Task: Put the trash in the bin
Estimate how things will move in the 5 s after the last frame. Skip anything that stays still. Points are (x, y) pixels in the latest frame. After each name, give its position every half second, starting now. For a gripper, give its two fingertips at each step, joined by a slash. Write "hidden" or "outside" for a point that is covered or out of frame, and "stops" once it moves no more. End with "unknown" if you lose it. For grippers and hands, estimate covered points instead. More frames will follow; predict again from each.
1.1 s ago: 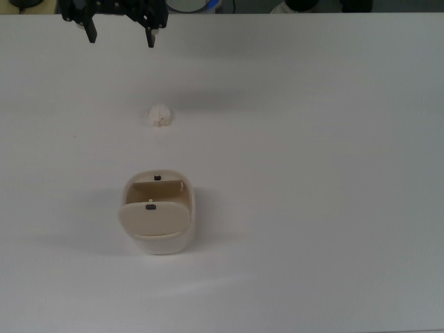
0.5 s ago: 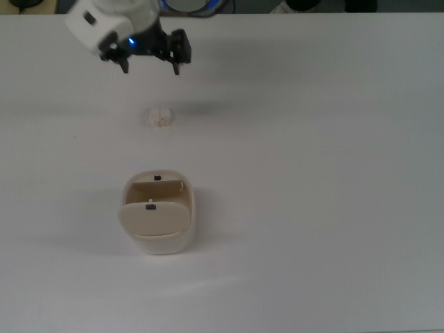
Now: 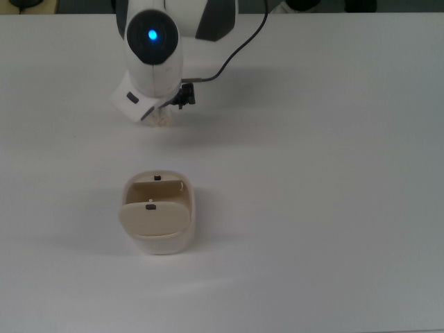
crumpled white paper ball: (160, 116) (160, 116) (157, 117) (150, 130) (147, 151) hidden (160, 203) stops
black two-finger gripper: (137, 107)/(180, 109) (146, 113)/(174, 114) (147, 116)/(167, 116) (139, 131)/(161, 131) (138, 168)/(165, 169) (143, 203)/(177, 204) (126, 149)/(178, 153) (98, 57)/(156, 65) (91, 29)/(150, 36) stops

